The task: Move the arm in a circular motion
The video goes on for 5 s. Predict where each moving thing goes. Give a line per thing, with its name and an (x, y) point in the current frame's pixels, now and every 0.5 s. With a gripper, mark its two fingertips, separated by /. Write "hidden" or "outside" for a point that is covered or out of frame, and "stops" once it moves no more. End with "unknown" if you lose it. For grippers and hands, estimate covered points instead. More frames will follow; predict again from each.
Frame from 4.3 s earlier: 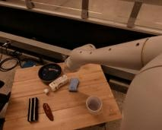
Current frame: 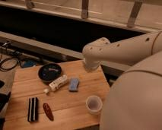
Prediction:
robot's right gripper: (85, 68)/(92, 73) (81, 69)/(90, 74) (80, 70)/(88, 74) (88, 68)/(89, 68) (95, 62)/(96, 63) (100, 63)/(101, 63) (90, 59)/(93, 63) (84, 59)/(94, 70) (80, 58)/(92, 71) (77, 62)/(86, 70) (70, 65)/(83, 75)

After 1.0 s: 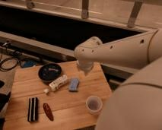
robot's right gripper: (80, 70)/(88, 74) (88, 68)/(89, 68) (95, 62)/(96, 63) (100, 63)/(101, 63) (90, 59)/(93, 63) (84, 59)/(94, 70) (80, 58)/(92, 71) (77, 62)/(86, 70) (70, 65)/(83, 75) (69, 68)/(81, 77) (69, 69)/(80, 76)

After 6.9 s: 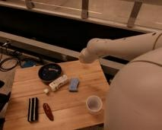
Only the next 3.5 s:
robot's right gripper: (80, 59)/(83, 62) (96, 64)/(98, 67) (101, 66)/(103, 69) (87, 65)/(90, 68) (68, 61)/(72, 63) (63, 54)/(66, 56) (72, 54)/(76, 57) (79, 59)/(82, 62)

